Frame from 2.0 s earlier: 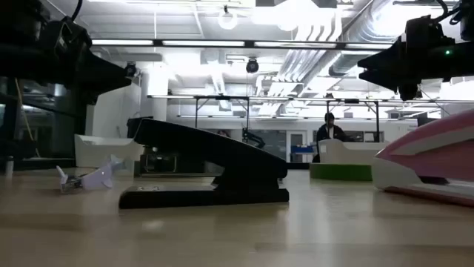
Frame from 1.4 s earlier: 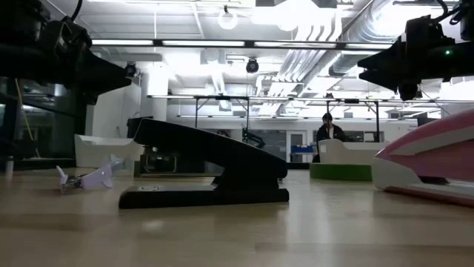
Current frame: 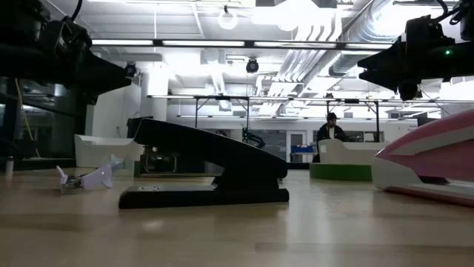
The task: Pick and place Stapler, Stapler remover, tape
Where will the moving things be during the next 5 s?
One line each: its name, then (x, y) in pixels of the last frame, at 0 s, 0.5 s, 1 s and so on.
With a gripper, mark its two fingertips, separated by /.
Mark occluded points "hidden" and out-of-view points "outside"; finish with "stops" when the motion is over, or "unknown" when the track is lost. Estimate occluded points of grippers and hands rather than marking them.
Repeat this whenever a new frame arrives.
robot's right gripper: (357, 66)/(358, 76) (357, 66)/(358, 76) (357, 66)/(358, 76) (357, 66)/(358, 76) (357, 66)/(358, 76) (357, 63)/(357, 79) (351, 73)/(356, 85) (337, 95)/(348, 106) (342, 126)/(358, 129) (352, 163)/(365, 159) (354, 173)/(357, 169)

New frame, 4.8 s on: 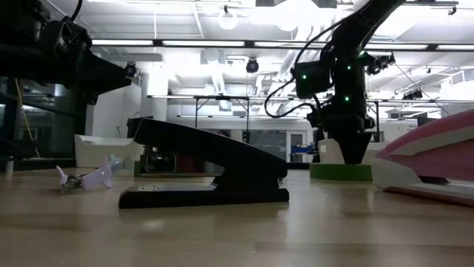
green tape roll: (343, 172) (343, 172) (343, 172) (343, 171) (339, 166) (330, 145) (326, 123) (330, 116) (341, 117) (351, 118) (361, 123)
robot's right gripper: (353, 170)/(359, 166) (352, 179)/(355, 176) (352, 179)/(356, 177) (354, 179)/(356, 178) (349, 172)/(353, 172) (337, 155)/(341, 156) (332, 129)/(337, 131) (341, 126)/(347, 127) (357, 124)/(364, 124) (372, 120)/(379, 120) (377, 118)/(384, 116)

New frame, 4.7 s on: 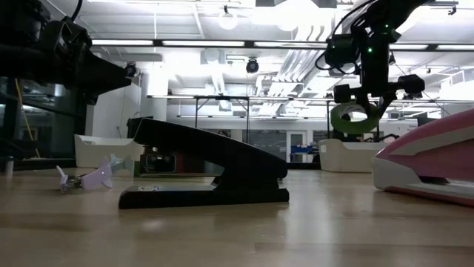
green tape roll: (355, 118) (365, 126) (376, 133) (380, 138) (380, 137) (386, 145) stops
robot's right gripper: (373, 118)/(380, 117) (378, 129)/(385, 127) (402, 132)/(409, 130) (400, 135)/(411, 132) (397, 131)/(409, 128) (391, 131)/(411, 125) (388, 126)/(410, 119) (358, 121)/(376, 117) (314, 114)/(324, 115) (307, 111)/(312, 111) (307, 111)/(311, 111)

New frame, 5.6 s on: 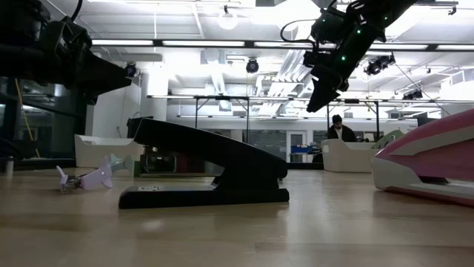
green tape roll: (166, 169) (166, 169) (166, 169) (166, 169) (166, 169) (165, 169) (163, 169) (160, 169) (178, 154) (210, 130) (234, 108)
robot's left gripper: (129, 84)/(127, 76) (129, 81)/(126, 72) (131, 84)/(132, 72) (137, 96)/(144, 77) (149, 121)/(166, 110) (131, 143)/(154, 139) (126, 163)/(150, 162) (126, 166)/(143, 166) (130, 166)/(138, 166) (177, 142)/(184, 140) (228, 104)/(232, 102)
robot's right gripper: (308, 112)/(313, 112) (308, 112)/(313, 112) (309, 112)/(314, 112) (314, 115)/(319, 115) (337, 124)/(342, 120) (339, 125)/(342, 121) (340, 126)/(342, 121) (340, 126)/(342, 121) (340, 126)/(342, 121) (330, 122)/(331, 123) (307, 97)/(303, 105)

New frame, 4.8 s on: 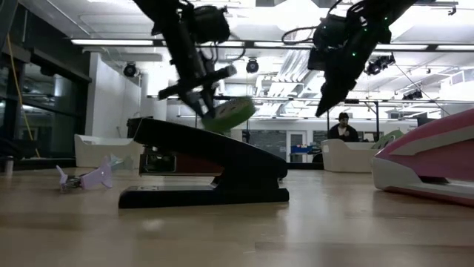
green tape roll: (229, 115) (242, 97) (255, 80) (267, 65) (268, 59) (270, 57) (282, 81) (312, 108) (343, 114) (347, 126) (351, 139)
robot's left gripper: (209, 118)/(214, 116) (240, 94)/(244, 92) (250, 82)/(253, 80) (255, 75)/(258, 73) (257, 71)/(260, 69) (254, 75)/(260, 70) (246, 71)/(253, 66) (231, 73)/(238, 69) (228, 76)/(234, 73) stops
robot's right gripper: (317, 109)/(315, 115) (292, 83)/(289, 92) (276, 61)/(274, 71) (275, 44)/(270, 56) (273, 39)/(271, 45) (271, 42)/(270, 47) (277, 69)/(278, 73) (303, 95)/(305, 98) (327, 105)/(330, 107) (334, 119)/(338, 121) (339, 133)/(342, 135)

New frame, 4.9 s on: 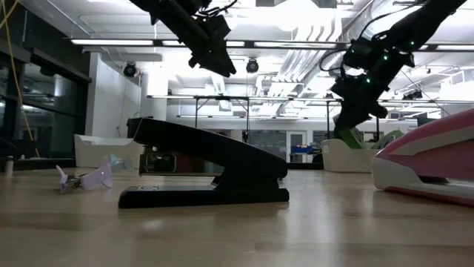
green tape roll: (351, 138) (350, 144) (347, 145) (343, 146) stops
robot's left gripper: (230, 76)/(235, 73) (229, 77)/(234, 74) (228, 78)/(233, 75) (227, 79)/(232, 76) (227, 79)/(232, 76) (227, 79)/(233, 75) (227, 79)/(232, 76) (227, 89)/(232, 86) (227, 132)/(229, 130) (216, 151)/(211, 155) (229, 154)/(223, 158)
robot's right gripper: (337, 130)/(341, 131) (339, 134)/(343, 135) (334, 131)/(341, 134) (331, 129)/(343, 135) (333, 130)/(346, 135) (339, 126)/(351, 130) (332, 123)/(341, 127) (307, 101)/(313, 106) stops

